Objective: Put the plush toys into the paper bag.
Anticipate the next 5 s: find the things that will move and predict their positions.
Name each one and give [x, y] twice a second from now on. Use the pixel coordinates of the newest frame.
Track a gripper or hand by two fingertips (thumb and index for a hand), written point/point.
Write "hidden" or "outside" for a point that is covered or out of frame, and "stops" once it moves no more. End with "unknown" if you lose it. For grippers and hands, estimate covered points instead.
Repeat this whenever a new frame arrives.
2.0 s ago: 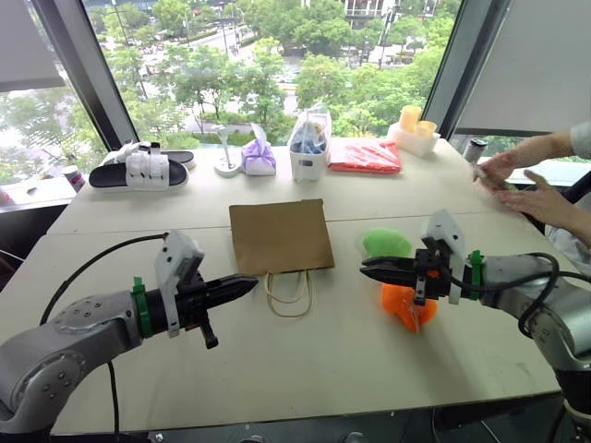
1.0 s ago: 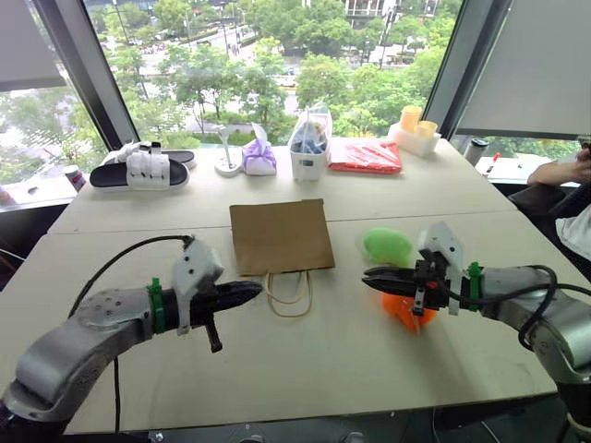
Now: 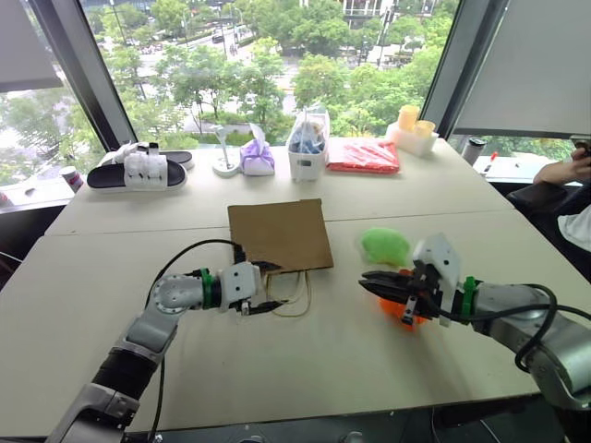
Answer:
brown paper bag: [282, 237] [279, 236] [283, 241] [274, 231] [279, 238] [282, 242] [281, 244] [281, 244] [281, 244] [275, 245] [267, 247]
orange plush toy: [408, 300] [404, 297] [400, 297] [400, 297] [400, 297] [397, 294] [392, 289] [385, 280] [374, 263] [317, 259] [264, 255]
left gripper: [286, 302]/[282, 267] [292, 241]/[290, 238] [297, 217]/[295, 214] [285, 142]/[284, 139] [291, 188]/[289, 186] [295, 202]/[293, 199] [295, 203]/[293, 201] [295, 203]/[293, 201] [293, 204]/[291, 201] [294, 201]/[292, 198] [295, 197]/[293, 195]
right gripper: [358, 281]/[361, 275] [314, 287]/[319, 281] [271, 268]/[276, 263] [269, 269]/[274, 263] [296, 265]/[307, 258] [341, 282]/[358, 268] [384, 304]/[406, 285] [387, 290]/[395, 281] [381, 276]/[388, 267] [317, 271]/[326, 259] [252, 265]/[265, 251]
hand on the left: [577, 150]/[589, 159] [571, 148]/[589, 155] [565, 146]/[588, 152] stops

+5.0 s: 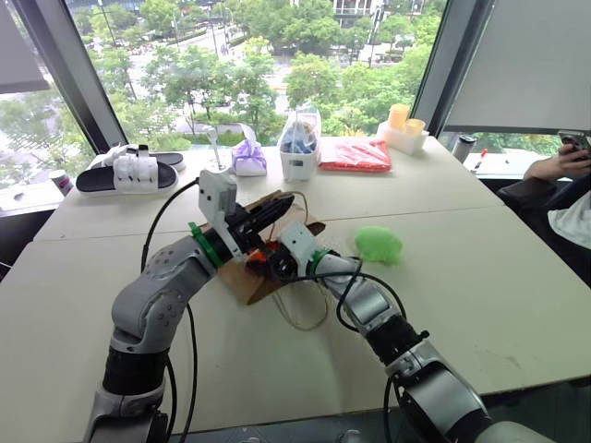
brown paper bag: [267, 247] [272, 248] [271, 249] [271, 249] [271, 249] [270, 248] [269, 245] [270, 247] [274, 247] [284, 247] [294, 247]
green plush toy: [380, 246] [380, 246] [380, 246] [373, 240] [349, 249] [297, 245] [287, 246] [291, 255] [289, 252] [294, 238] [299, 223]
left gripper: [295, 197]/[293, 195] [287, 196]/[285, 193] [287, 197]/[285, 195] [286, 197]/[284, 195] [285, 197]/[284, 194] [287, 197]/[286, 194] [291, 200]/[289, 197] [291, 205]/[289, 202] [290, 199]/[288, 196] [285, 179]/[283, 176] [281, 159]/[279, 156]
right gripper: [252, 265]/[265, 251] [294, 254]/[312, 240] [359, 259]/[384, 239] [359, 249]/[374, 238] [345, 258]/[352, 249] [288, 256]/[298, 244] [269, 255]/[289, 238] [293, 268]/[318, 250] [323, 275]/[345, 255] [331, 234]/[345, 222] [339, 194]/[345, 189]

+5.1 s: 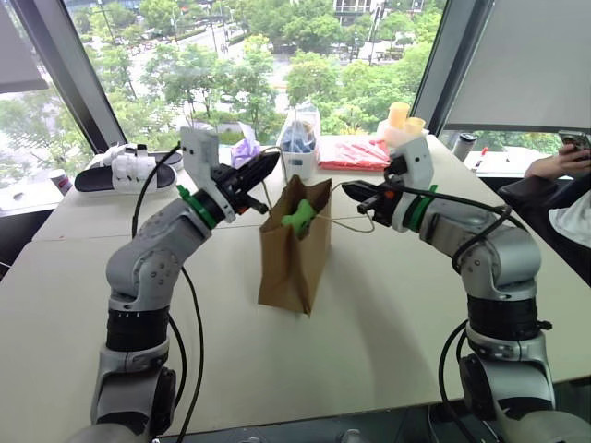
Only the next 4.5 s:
brown paper bag: [295, 247] [295, 252] [298, 252] [301, 253] [293, 255] [295, 252] [308, 246] [302, 250] [296, 254] [290, 258]
green plush toy: [300, 220] [303, 229] [306, 230] [304, 231] [288, 230] [291, 228] hidden hidden hidden hidden
left gripper: [280, 155]/[278, 152] [295, 215]/[263, 198] [268, 250]/[242, 232] [298, 280]/[275, 254] [302, 286]/[279, 259] [304, 283]/[279, 264] [293, 263]/[287, 260] [275, 259]/[270, 249] [257, 254]/[252, 238] [241, 261]/[237, 234]
right gripper: [341, 186]/[344, 183] [332, 196]/[358, 180] [386, 169]/[421, 162] [336, 240]/[340, 236] [307, 254]/[310, 250] [304, 254]/[308, 250] [312, 262]/[316, 258] [334, 261]/[338, 257] [356, 260]/[360, 256] [368, 261]/[372, 258]

